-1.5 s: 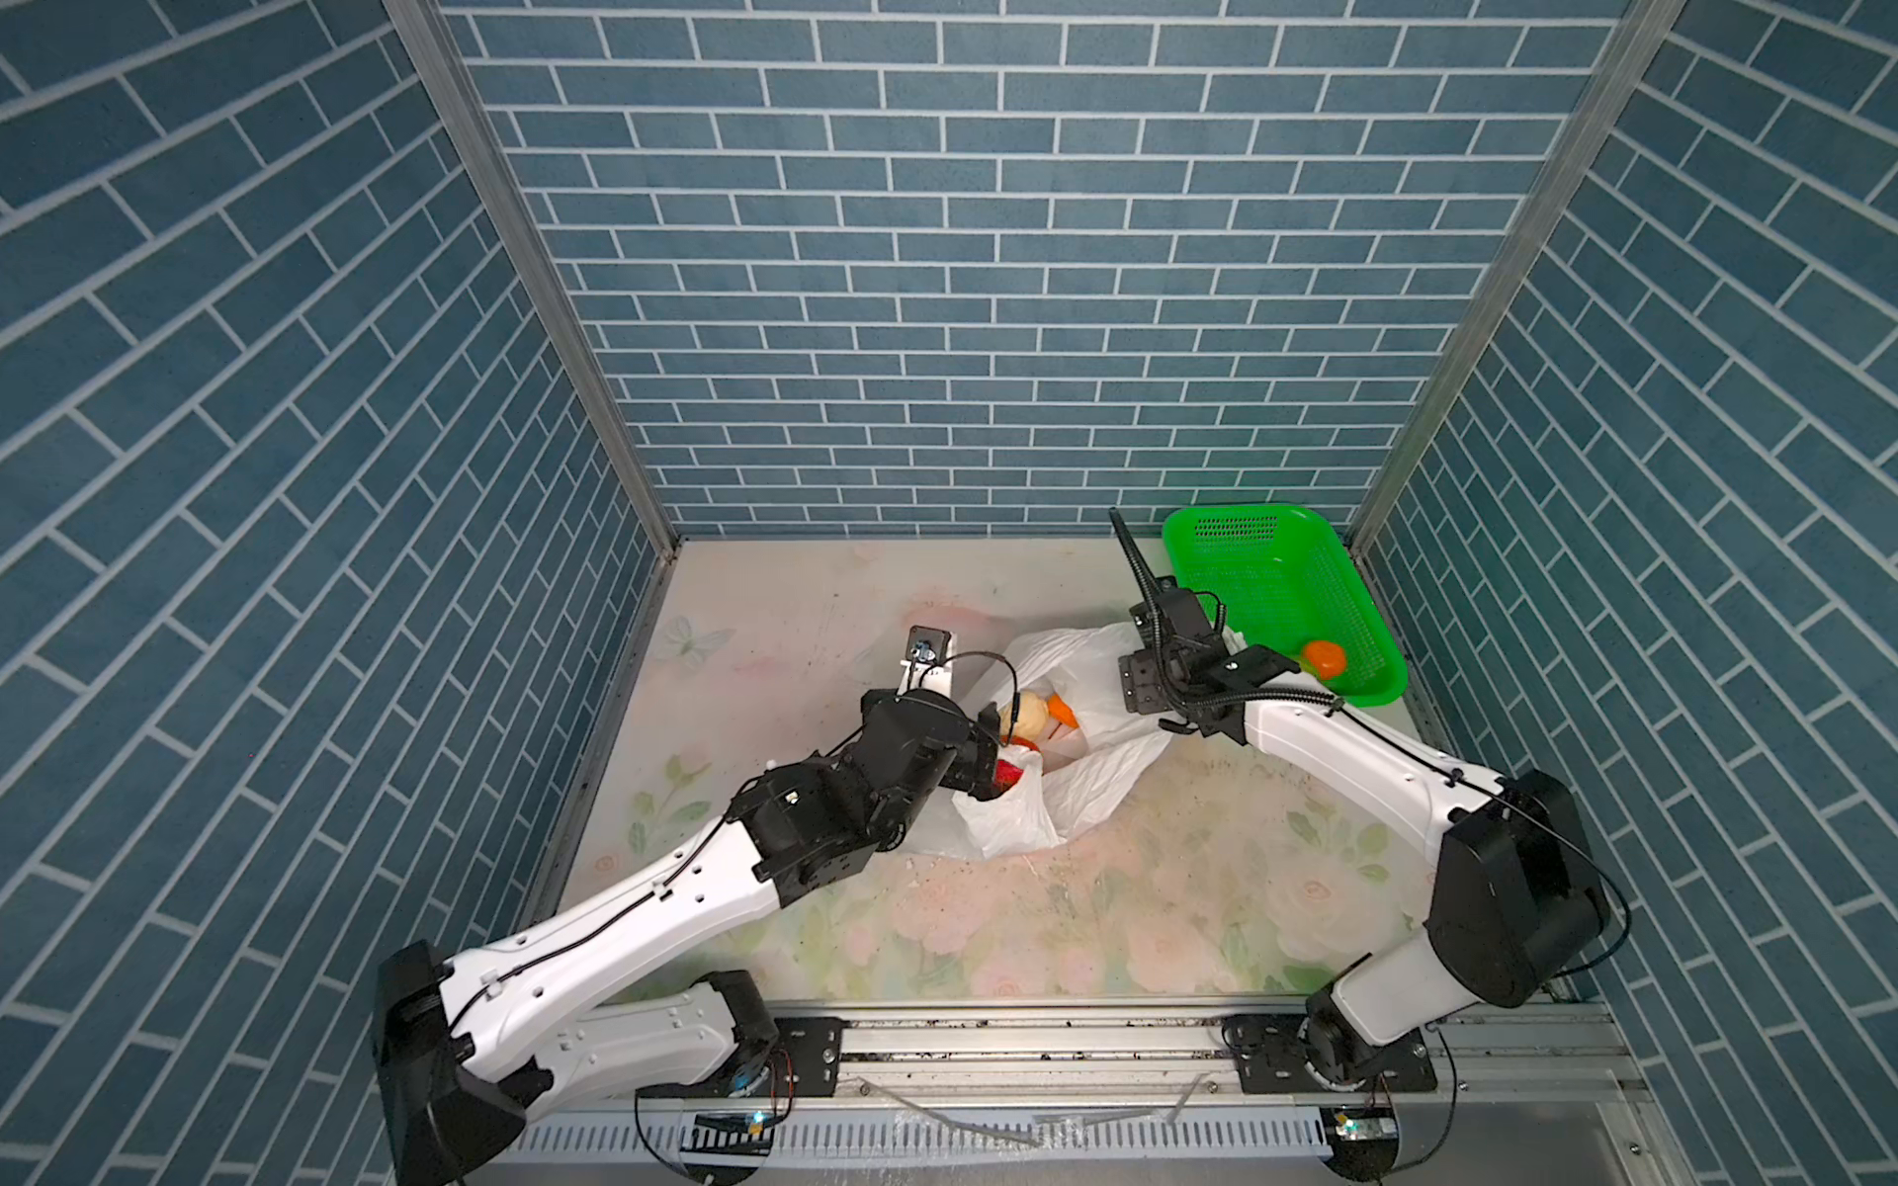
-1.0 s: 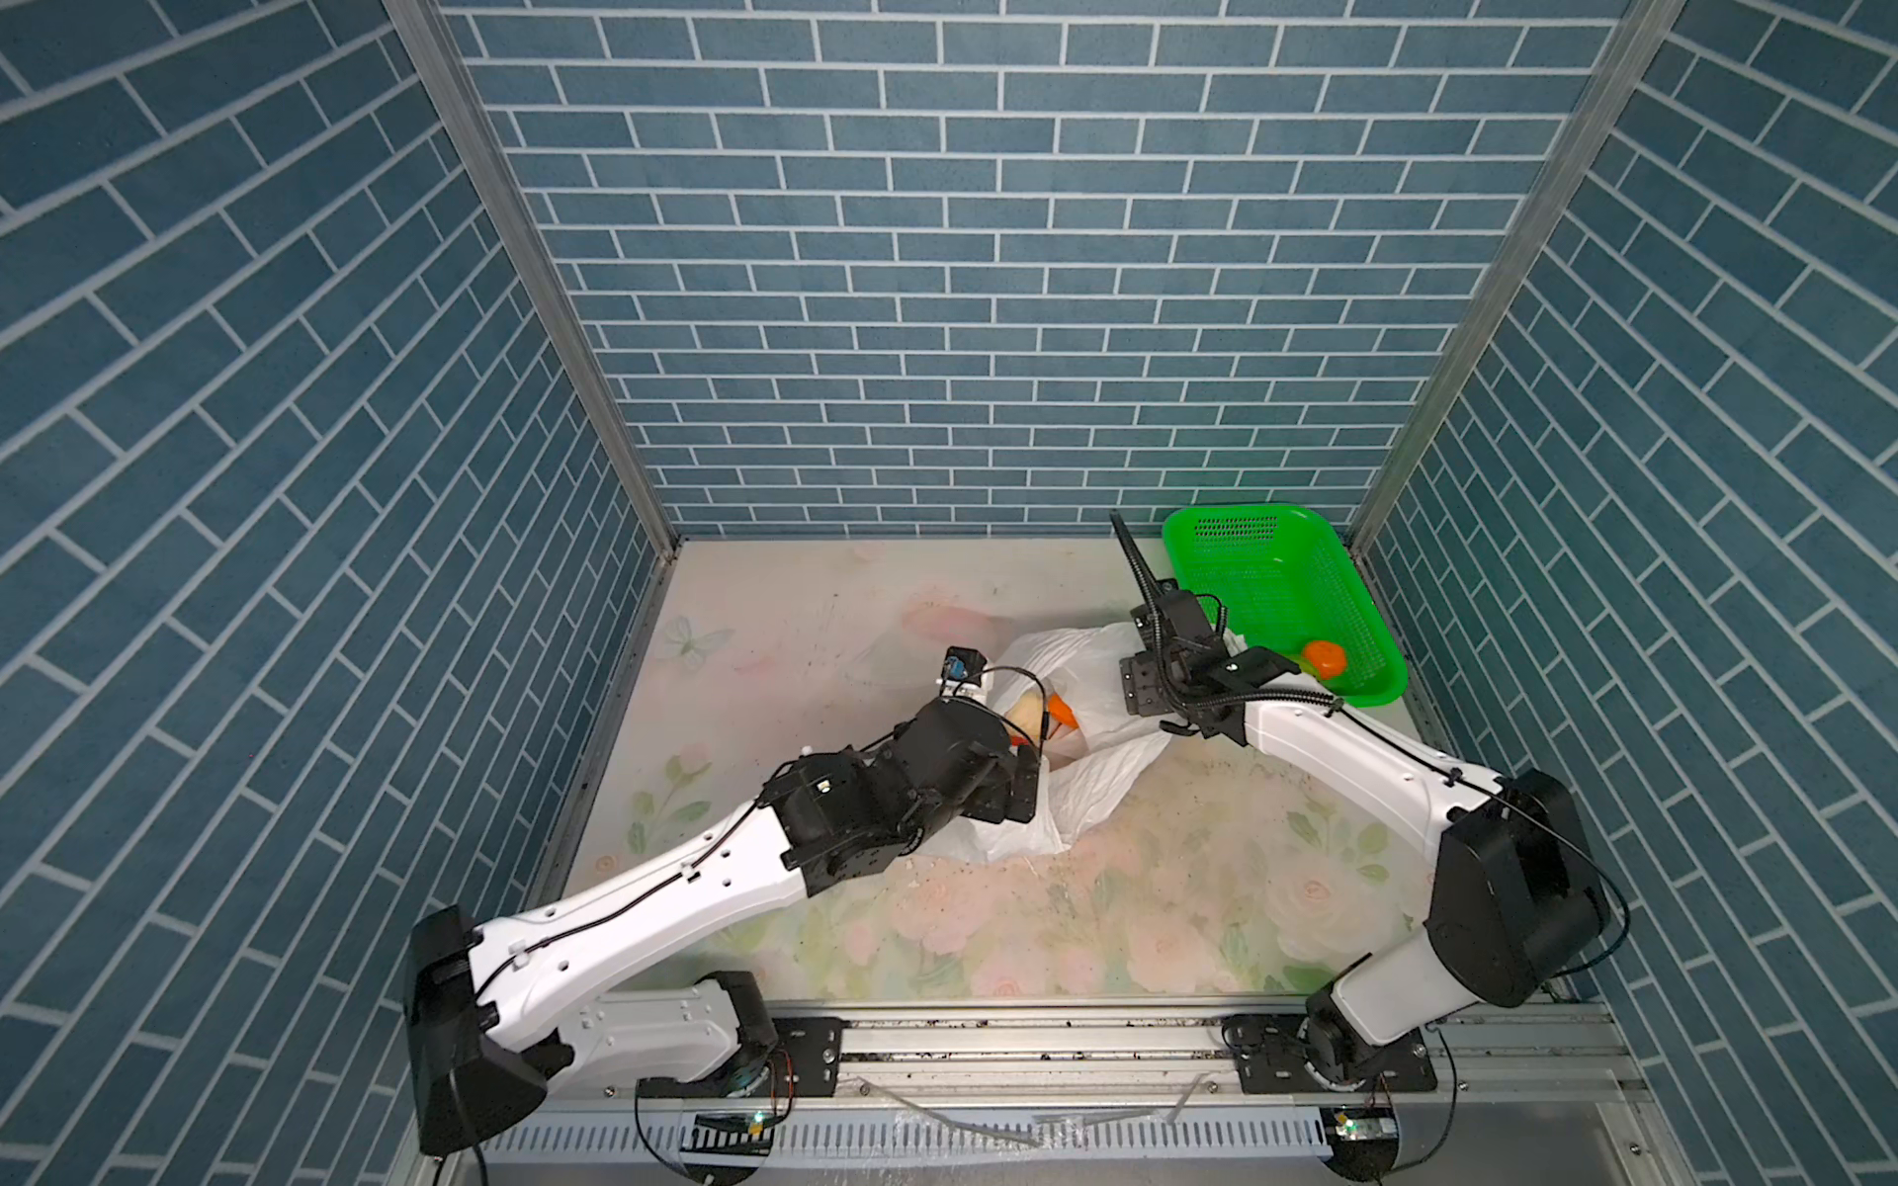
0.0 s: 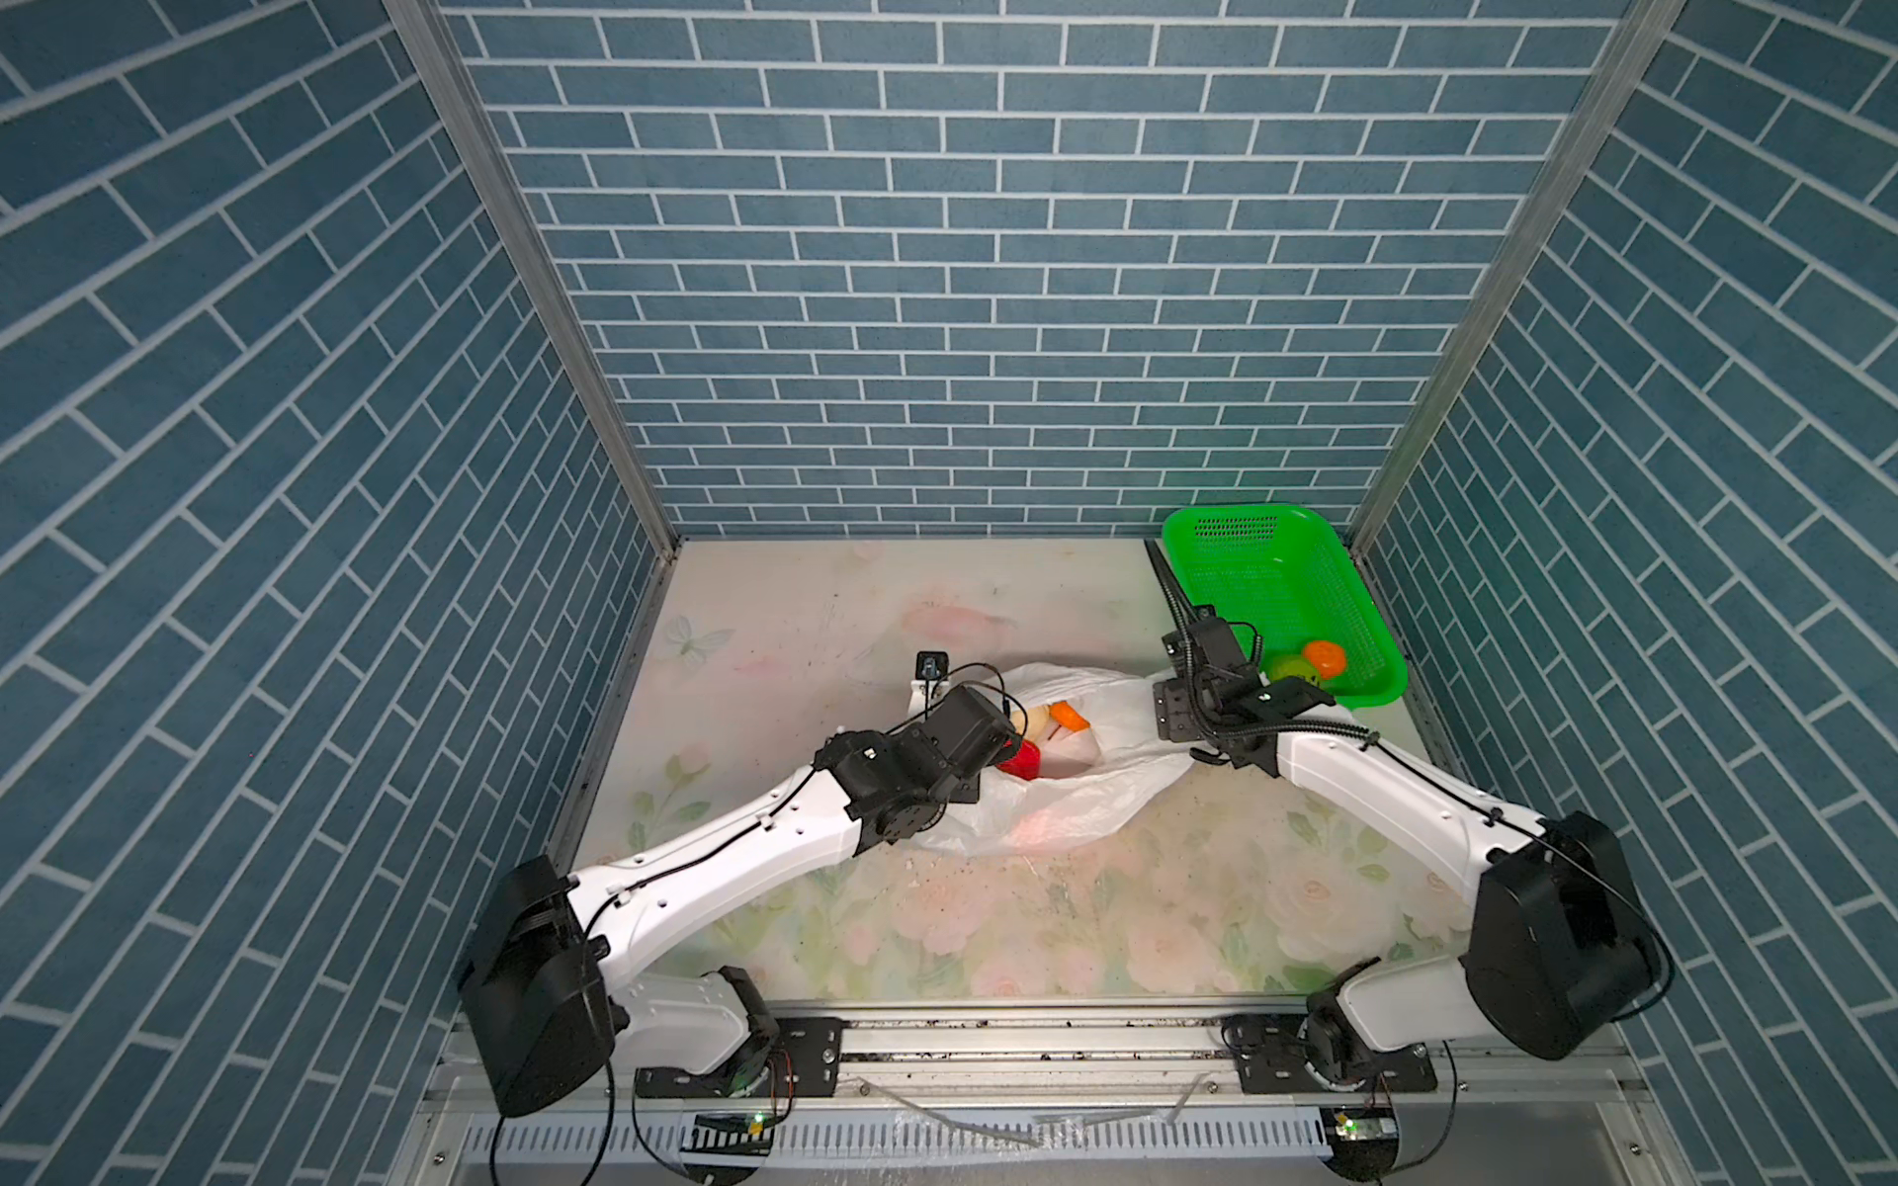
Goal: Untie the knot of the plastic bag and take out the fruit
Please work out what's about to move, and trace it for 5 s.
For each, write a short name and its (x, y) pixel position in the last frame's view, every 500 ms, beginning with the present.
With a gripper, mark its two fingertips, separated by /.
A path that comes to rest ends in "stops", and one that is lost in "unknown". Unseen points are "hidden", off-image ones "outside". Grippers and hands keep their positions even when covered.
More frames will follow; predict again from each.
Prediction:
white plastic bag: (1047, 762) (1047, 767) (1047, 772) (1047, 777) (1060, 778) (1074, 780) (1114, 744) (1138, 728) (1149, 738) (1138, 769) (1142, 774)
large orange: (1029, 824) (1029, 819) (1029, 814) (1029, 809) (1028, 807) (1026, 804) (1076, 776) (1106, 766) (1107, 779) (1106, 792) (1099, 795)
red apple: (1020, 759) (1020, 764) (1020, 769) (1020, 774) (1022, 774) (1023, 774) (1075, 742) (1104, 732) stops
yellow fruit: hidden hidden hidden (988, 753) (992, 753) (996, 753) (1042, 727) (1068, 716) (1065, 723) stops
cream round fruit: (1035, 723) (1034, 724) (1033, 725) (1032, 726) hidden hidden (1118, 685) (1120, 690) hidden hidden hidden
small orange: (1068, 715) hidden hidden hidden hidden hidden (1154, 670) (1152, 675) hidden (1168, 700) (1176, 707)
robot's left gripper: (940, 750)/(941, 750) (980, 729)/(981, 730) (969, 768)/(970, 768) (962, 782)/(963, 782) (972, 780)/(973, 780) (969, 781)/(970, 782) (990, 766)/(991, 766) (1016, 713)/(1017, 713) (1012, 737)/(1013, 737) (993, 765)/(994, 765) (997, 736)/(998, 737)
robot's right gripper: (1170, 701)/(1233, 695) (1162, 765)/(1225, 757) (1059, 772)/(1115, 756) (1109, 782)/(1173, 771) (1055, 769)/(1117, 757) (985, 733)/(1039, 728) (1124, 631)/(1186, 641) (1159, 649)/(1223, 655) (1098, 735)/(1159, 727) (1101, 843)/(1164, 830) (1083, 871)/(1139, 848)

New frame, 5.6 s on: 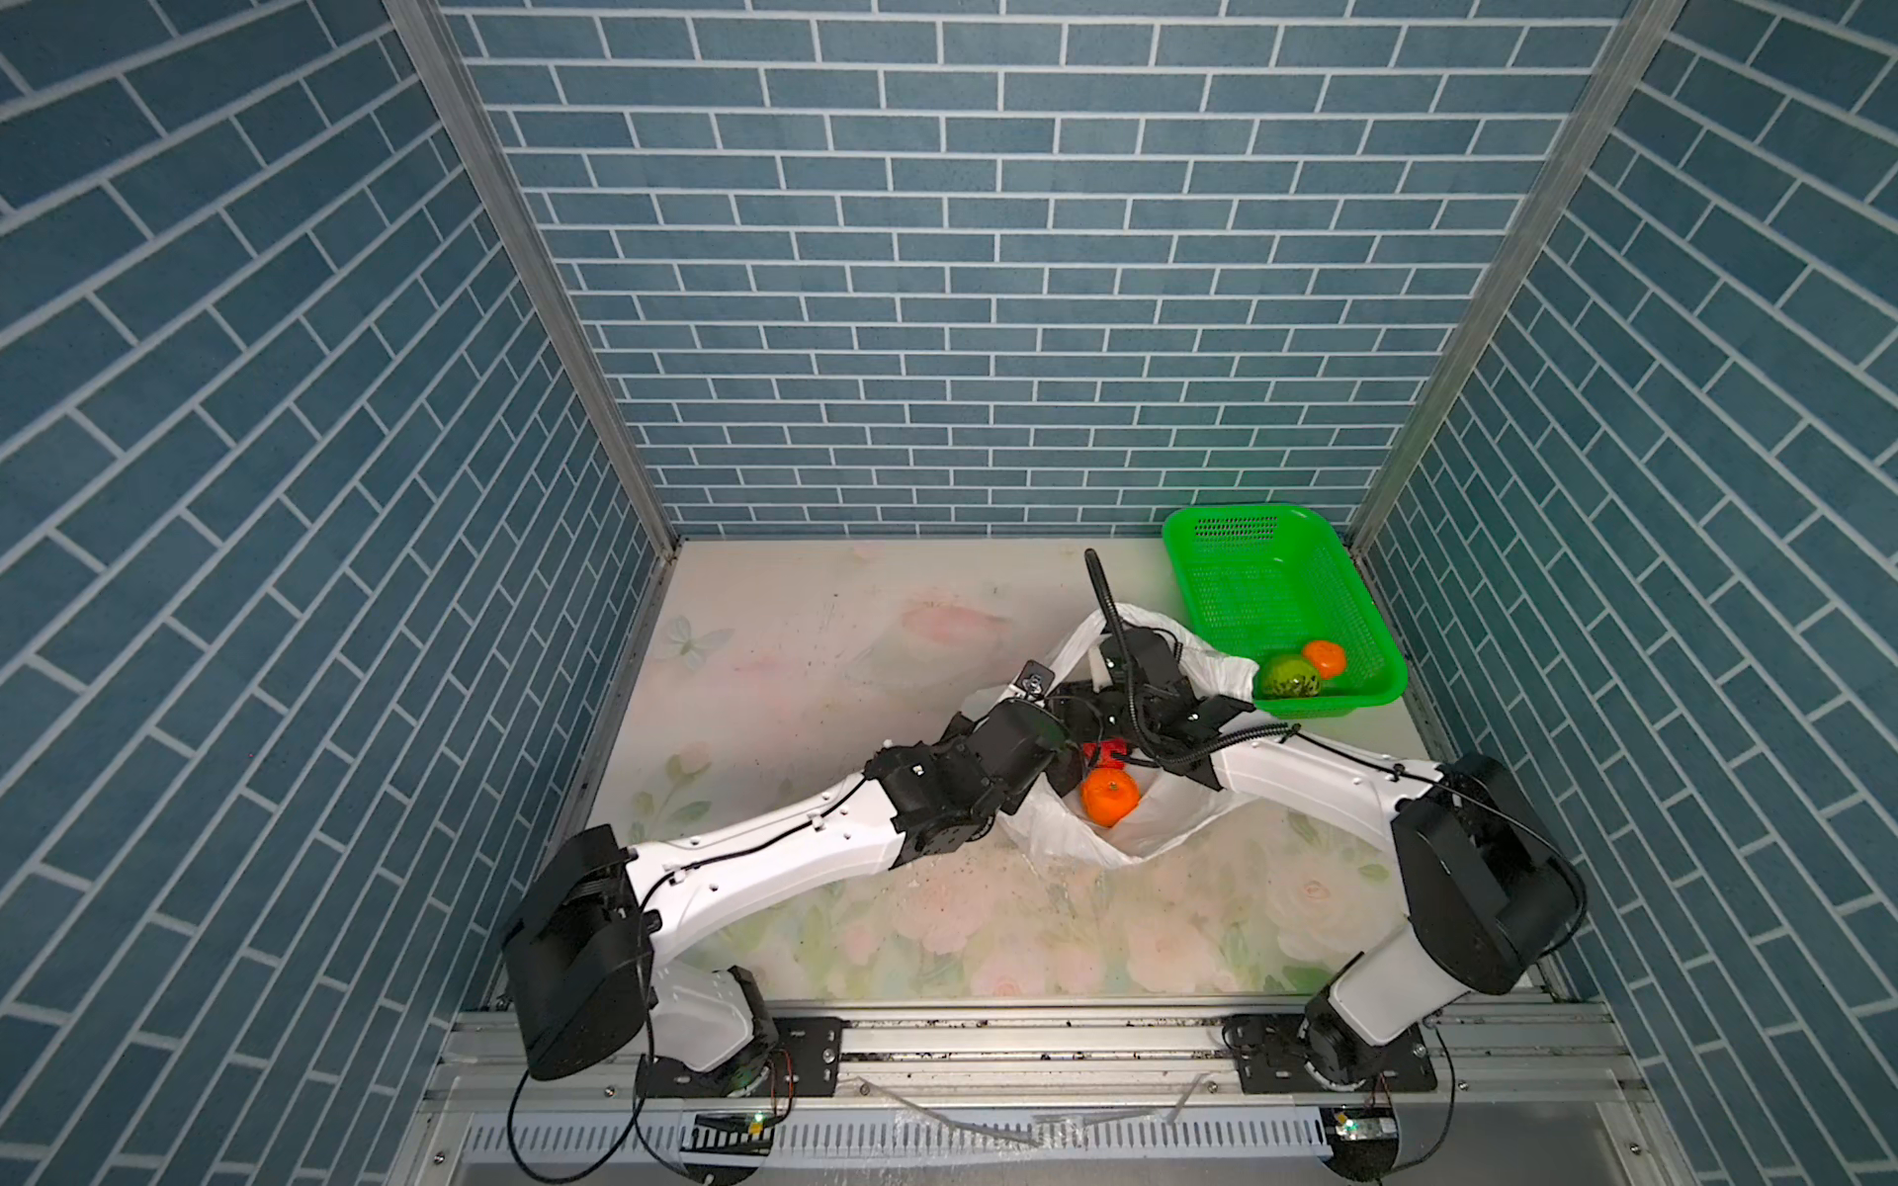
large orange: (1106, 795) (1109, 783) hidden (1097, 786) (1108, 800) (1104, 798) (1100, 798) (1097, 798) (1106, 787) (1106, 764) (1097, 742)
robot's left gripper: (1001, 733)/(1002, 734) (994, 722)/(995, 723) (988, 755)/(989, 755) (996, 786)/(996, 786) (1015, 765)/(1016, 766) (1020, 758)/(1022, 759) stops
robot's right gripper: (1044, 700)/(1094, 693) (1067, 713)/(1120, 705) (1020, 859)/(1063, 838) (1060, 838)/(1115, 824) (1085, 786)/(1149, 787) (1077, 782)/(1131, 783) (1078, 780)/(1125, 781) (1076, 783)/(1121, 783) (1091, 777)/(1135, 773) (1091, 744)/(1136, 736) (1062, 743)/(1106, 738)

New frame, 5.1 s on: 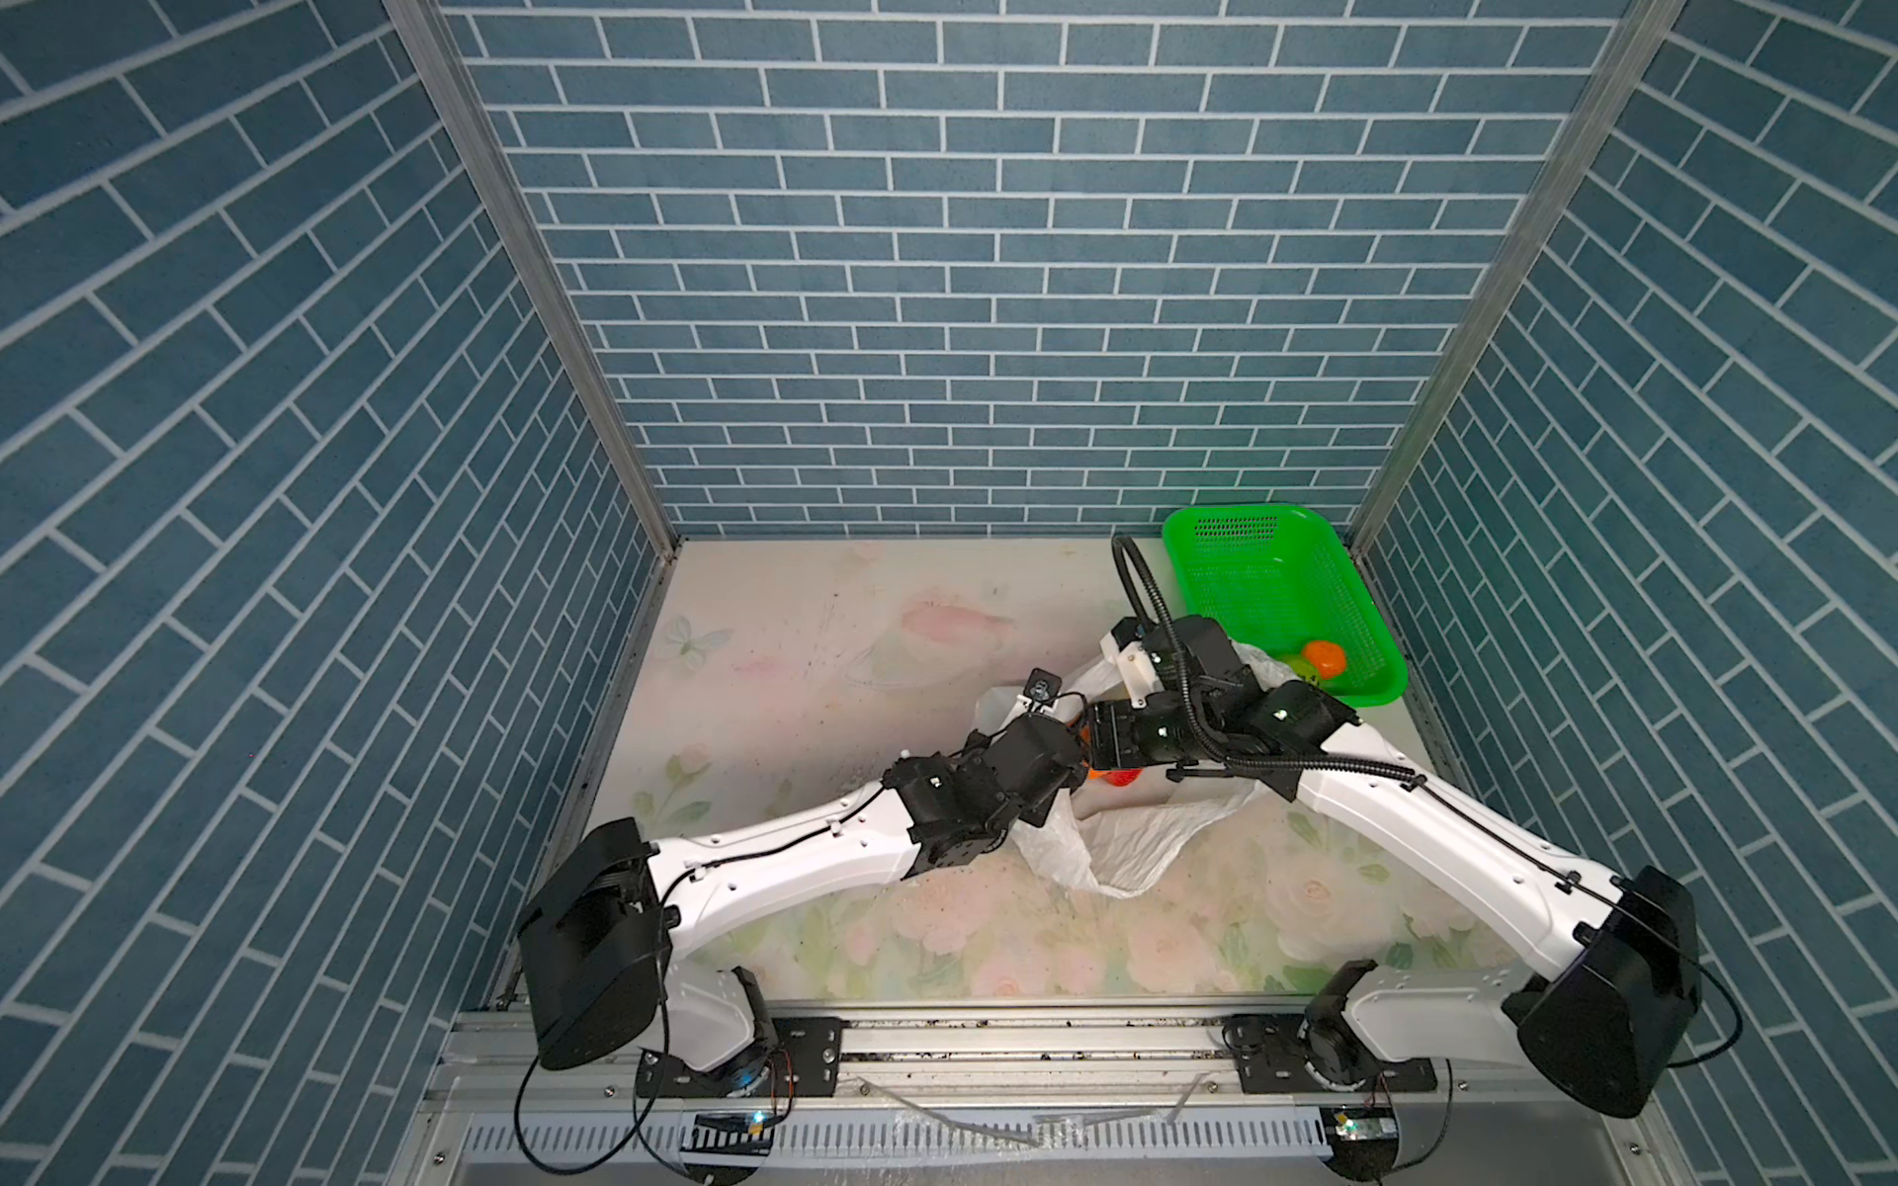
large orange: (1094, 738) (1118, 667) (1230, 589) (1264, 618) (1261, 636) (1260, 637) hidden (1260, 637) stops
robot's left gripper: (1027, 749)/(1029, 750) (1027, 748)/(1028, 749) (1017, 749)/(1018, 749) (1020, 752)/(1021, 752) (1020, 752)/(1021, 752) (1020, 755)/(1021, 755) (1012, 740)/(1013, 740) (999, 733)/(1000, 733) (992, 747)/(993, 748) (994, 742)/(994, 743) (1002, 716)/(1003, 716)
robot's right gripper: (1065, 738)/(1109, 733) (1099, 660)/(1146, 653) (1239, 543)/(1288, 555) (1251, 597)/(1293, 614) (1248, 590)/(1303, 611) (1213, 546)/(1275, 557) (1114, 698)/(1163, 689) (1096, 781)/(1138, 757) (1082, 750)/(1129, 725) (1075, 767)/(1121, 725) (1070, 815)/(1104, 784)

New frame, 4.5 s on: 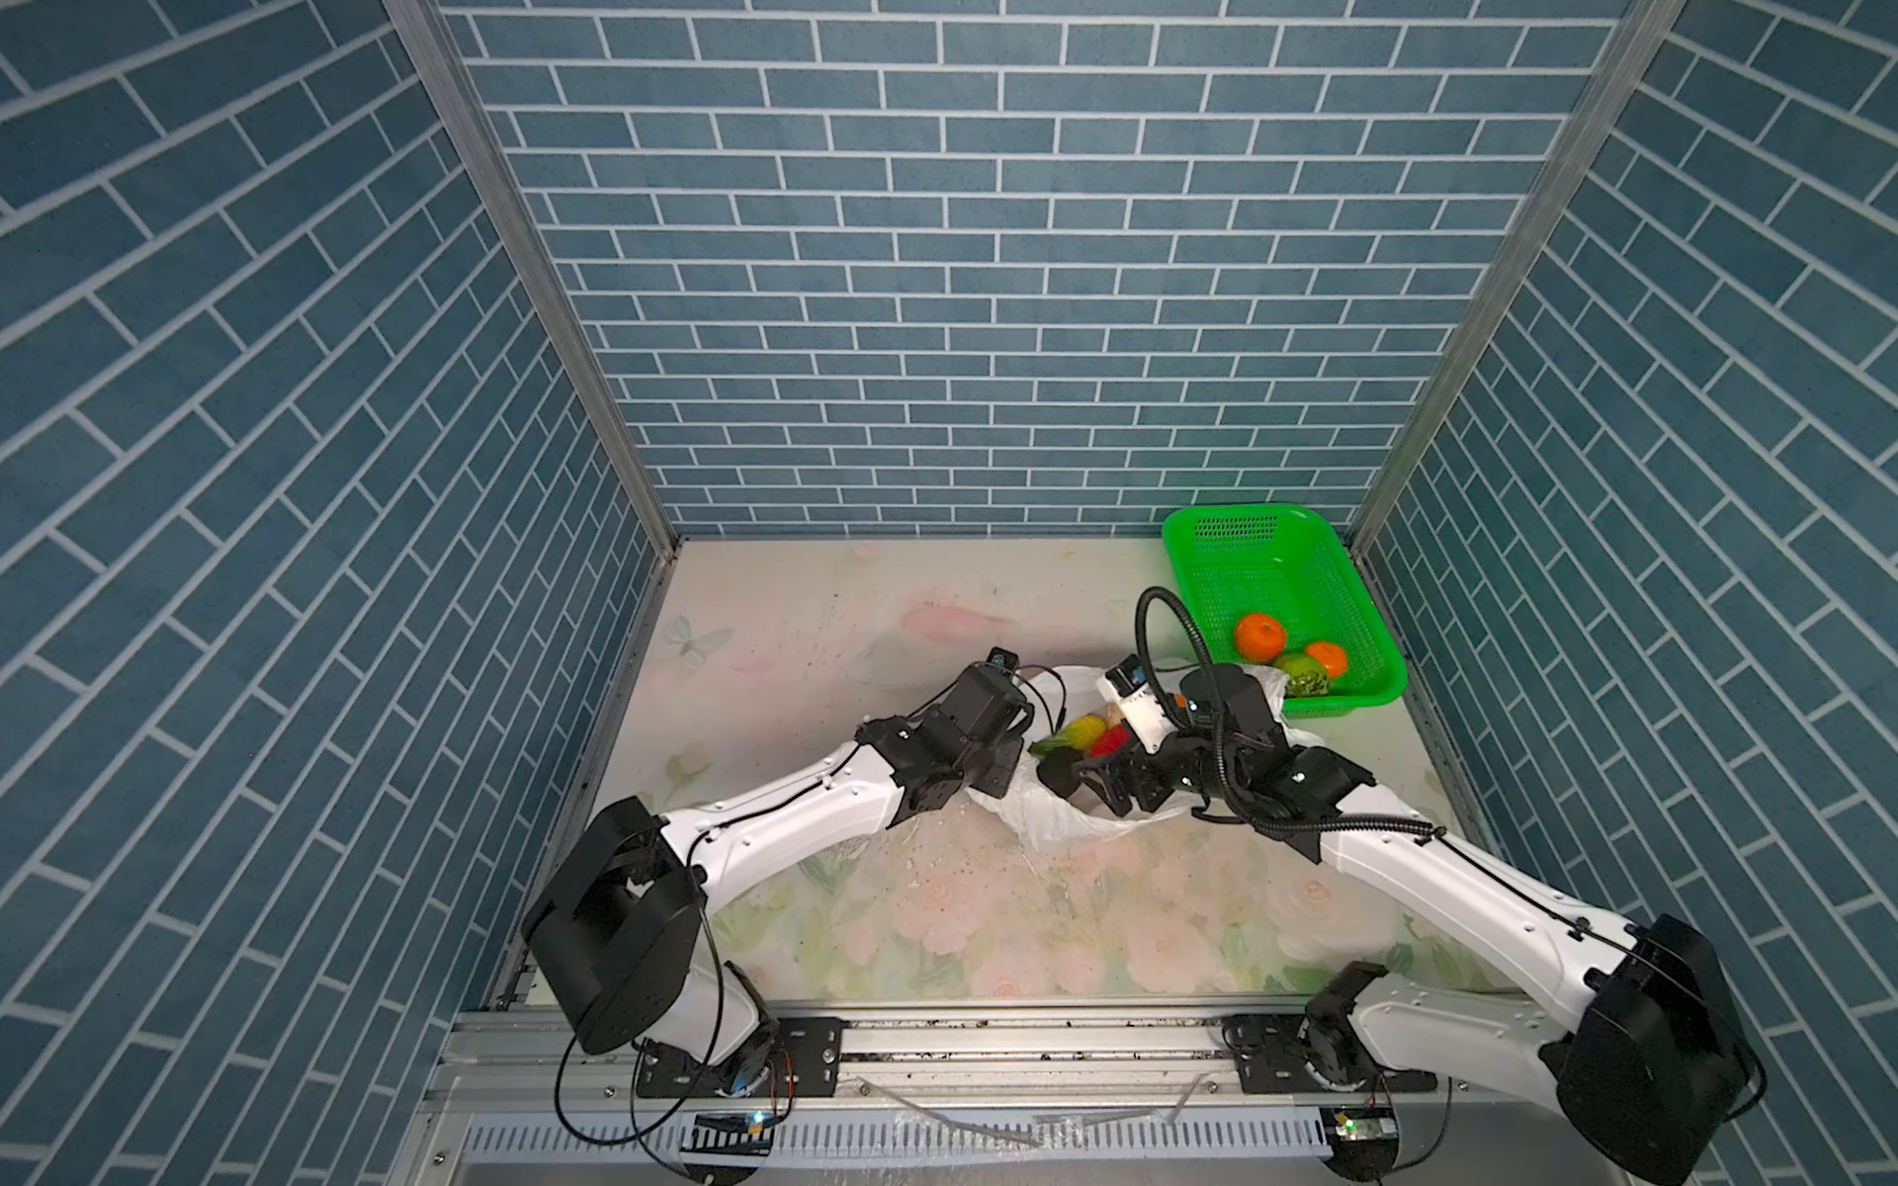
red apple: (1112, 747) (1115, 748) (1118, 749) (1121, 753) (1119, 758) (1115, 755) (1111, 709) (1158, 600) (1244, 558) (1236, 605) (1222, 613)
robot's left gripper: (994, 742)/(994, 743) (1002, 716)/(1003, 716) (1029, 765)/(1030, 765) (1039, 779)/(1040, 780) (1044, 765)/(1045, 765) (1038, 755)/(1039, 756) stops
robot's right gripper: (1075, 767)/(1121, 725) (1070, 816)/(1104, 784) (1059, 735)/(1112, 712) (1090, 729)/(1149, 716) (1095, 750)/(1137, 743) (1082, 757)/(1122, 747) (1083, 722)/(1122, 710) (1134, 586)/(1176, 580) (1245, 535)/(1285, 546) (1217, 597)/(1263, 611) (1225, 574)/(1282, 590)

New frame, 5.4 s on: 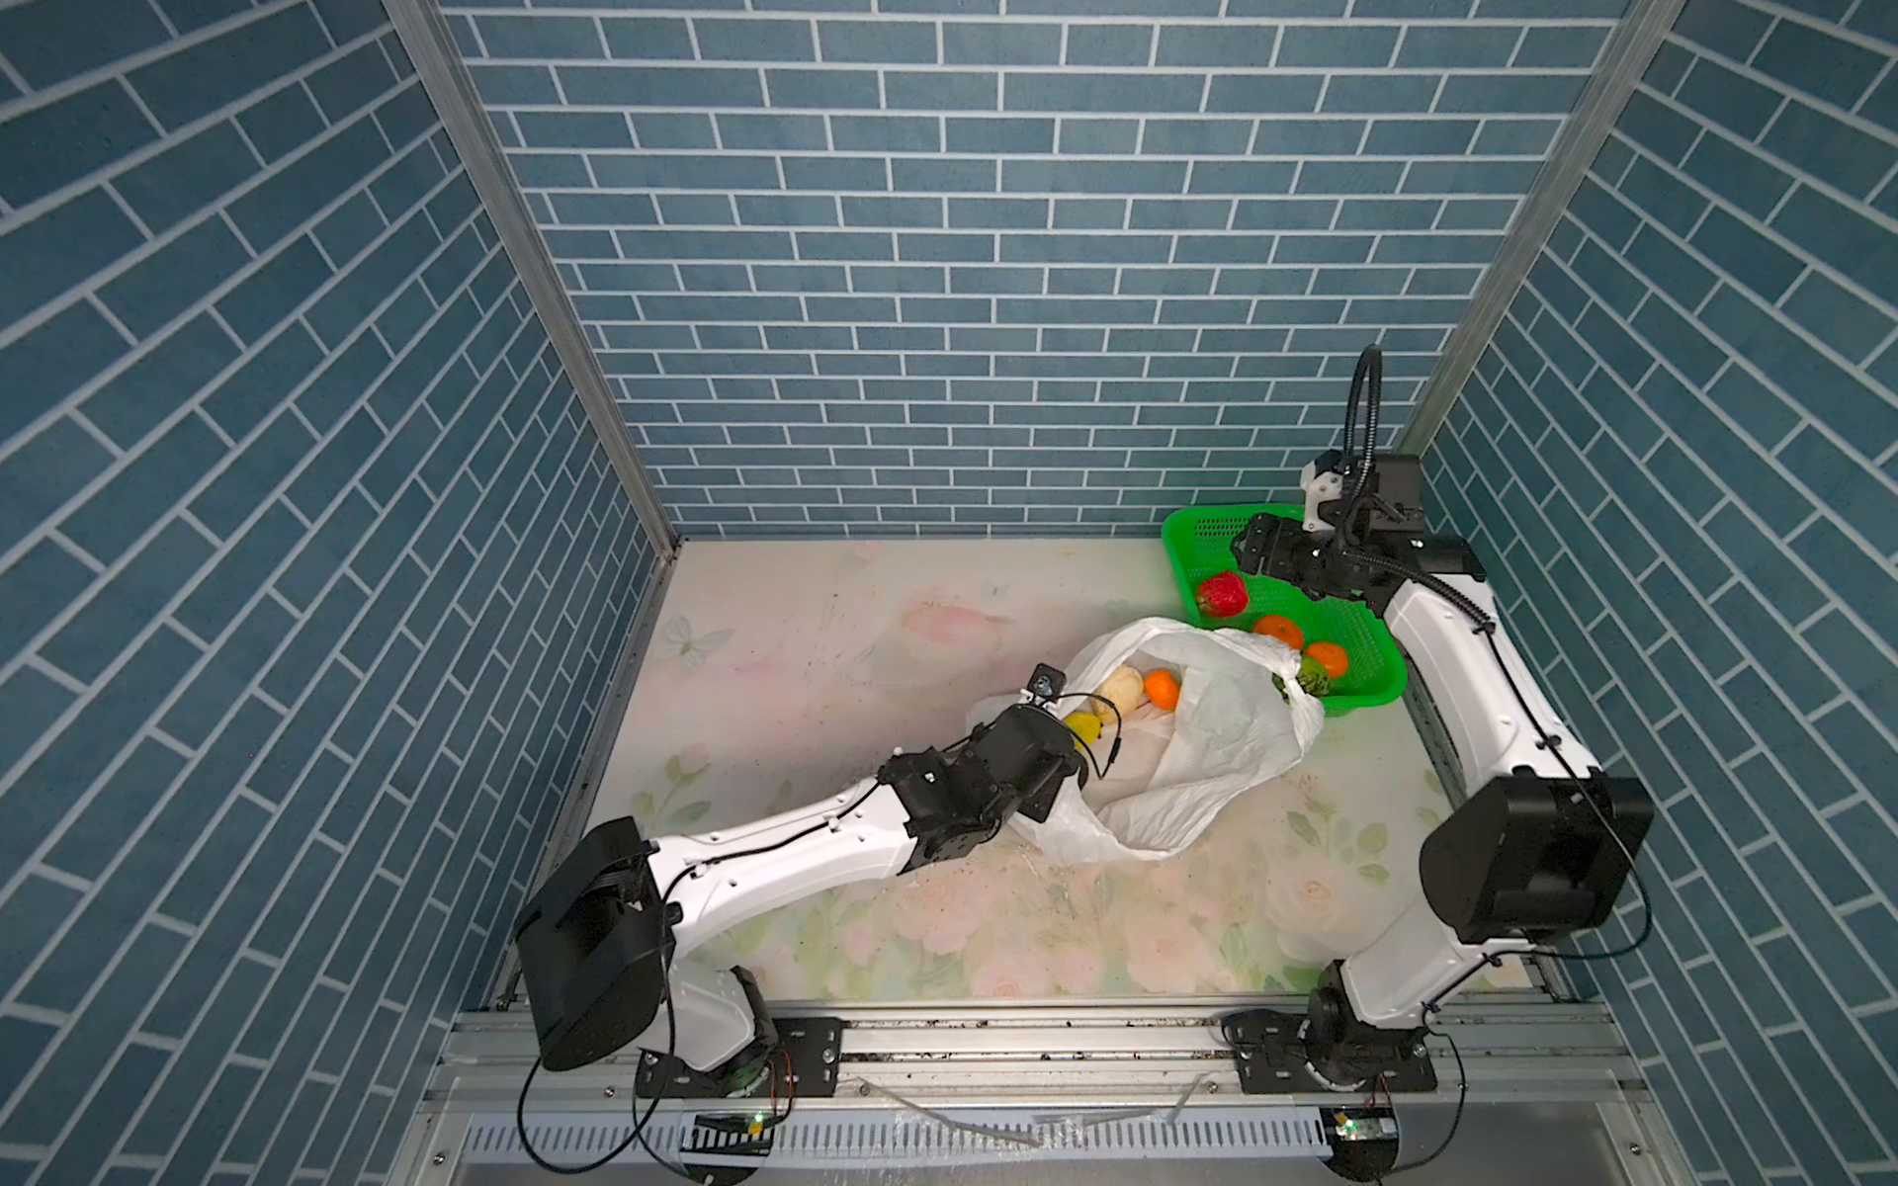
white plastic bag: (1159, 738) (1159, 741) (1158, 743) (1164, 748) (1152, 768) (1128, 776) (1118, 778) (1125, 773) (1144, 766) (1141, 755) (1136, 746)
robot's left gripper: (1038, 745)/(1039, 746) (1039, 744)/(1040, 744) (1038, 739)/(1039, 740) (1027, 743)/(1027, 744) (997, 804)/(998, 804) (1006, 808)/(1007, 809) (1006, 797)/(1007, 798) (1009, 779)/(1010, 779) (1018, 750)/(1019, 750) stops
robot's right gripper: (1231, 544)/(1292, 560) (1118, 609)/(1182, 600) (1093, 758)/(1151, 741) (1085, 799)/(1134, 785) (1059, 825)/(1119, 814) (1054, 779)/(1119, 778) (1036, 776)/(1087, 779) (1045, 771)/(1080, 774) (1062, 780)/(1096, 783) (1076, 791)/(1111, 792) (1095, 794)/(1133, 792)

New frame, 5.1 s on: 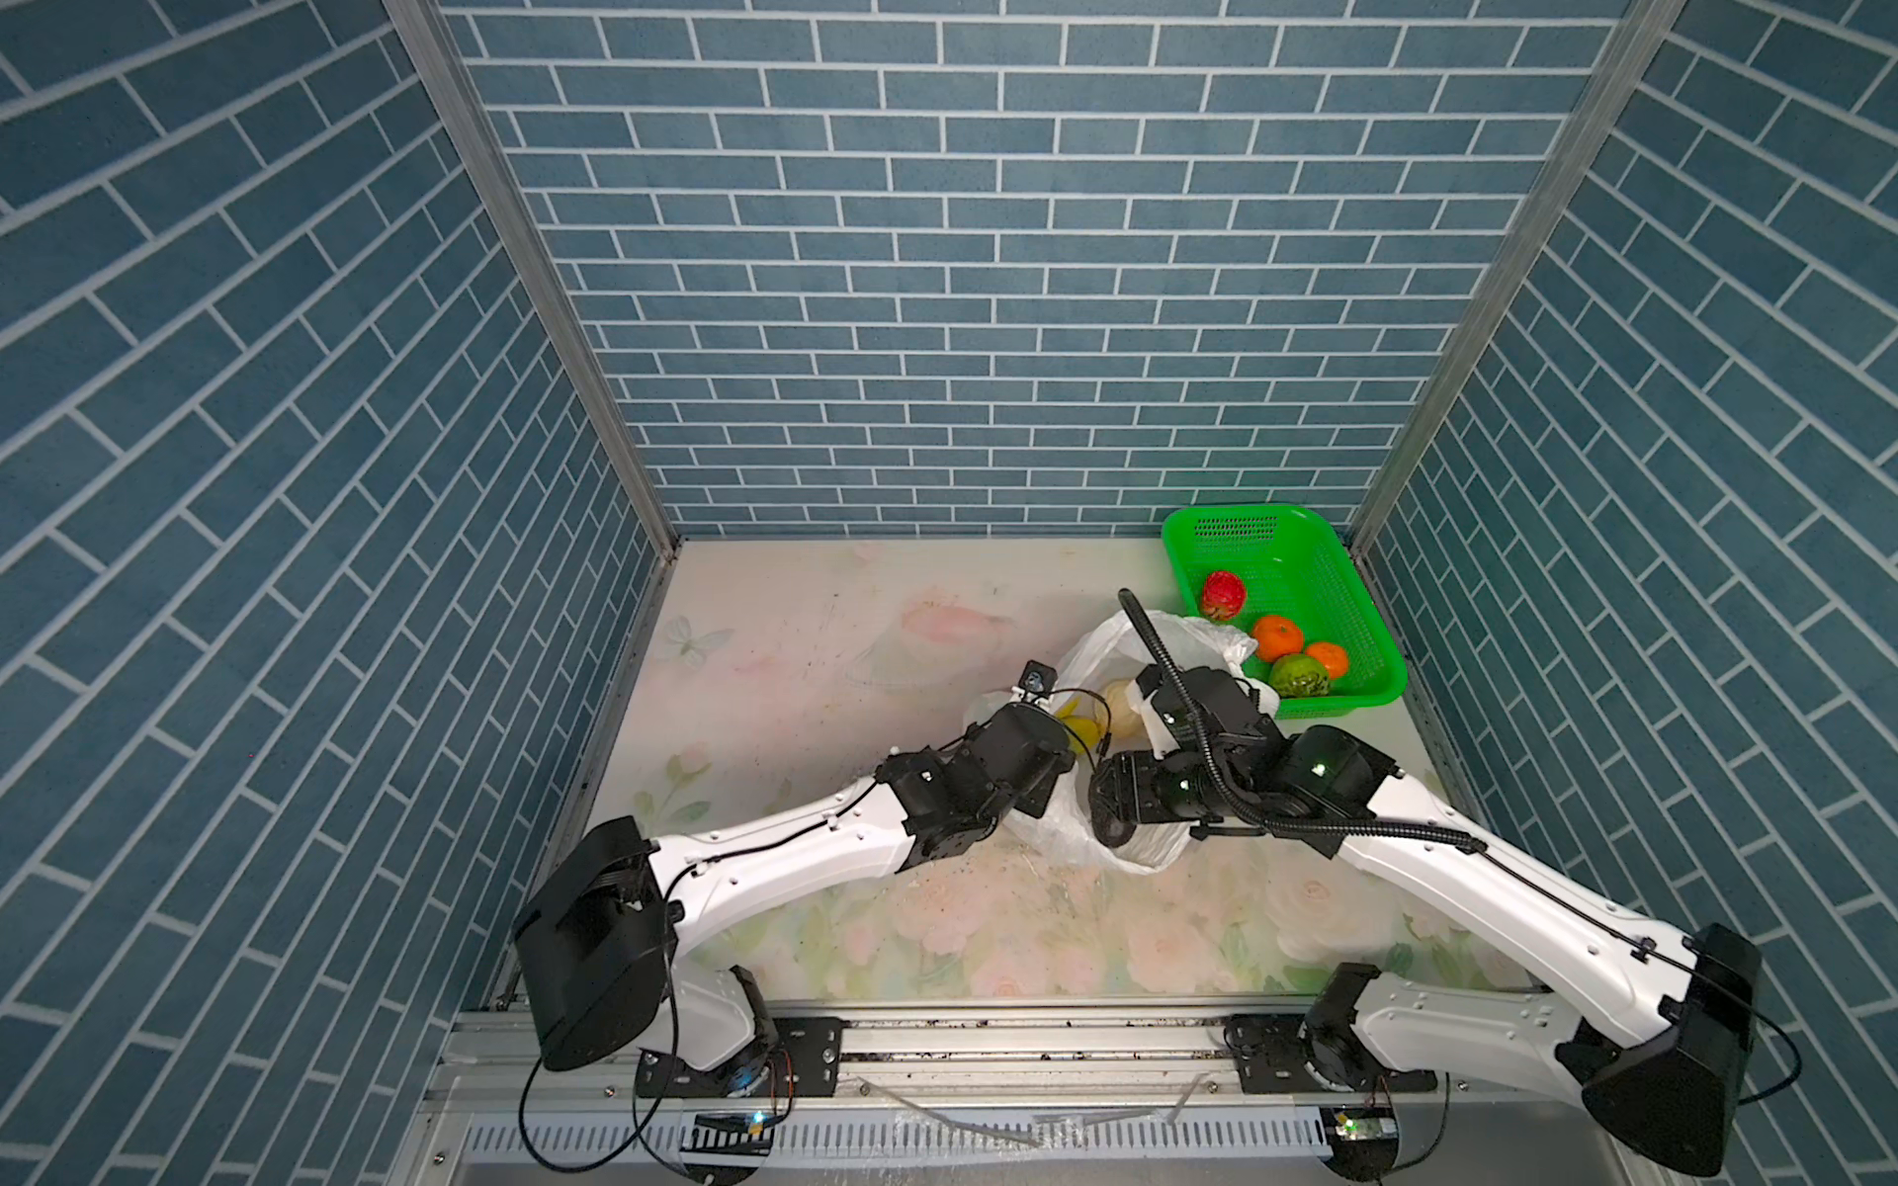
white plastic bag: (1136, 744) (1148, 746) (1155, 750) (1164, 764) (1159, 789) (1146, 789) (1145, 786) (1140, 781) stops
dark avocado: (1112, 801) (1161, 675) (1241, 574) (1248, 611) (1240, 652) (1234, 647) hidden (1234, 646) stops
yellow fruit: (1082, 729) (1078, 731) (1075, 734) (1068, 743) stops
robot's left gripper: (1031, 742)/(1032, 743) (1032, 742)/(1033, 742) (1029, 747)/(1030, 748) (1012, 751)/(1013, 751) (984, 760)/(985, 760) (1000, 768)/(1000, 768) (1009, 761)/(1011, 761) (1010, 754)/(1011, 755) (1015, 746)/(1016, 746) (1025, 748)/(1026, 749) (1031, 765)/(1032, 765)
robot's right gripper: (1094, 789)/(1132, 787) (1116, 687)/(1155, 684) (1255, 533)/(1296, 543) (1254, 597)/(1288, 608) (1235, 607)/(1288, 624) (1206, 586)/(1262, 598) (1115, 688)/(1168, 675) (1084, 805)/(1138, 771) (1073, 829)/(1125, 796) (1076, 775)/(1136, 764) (1079, 723)/(1144, 733)

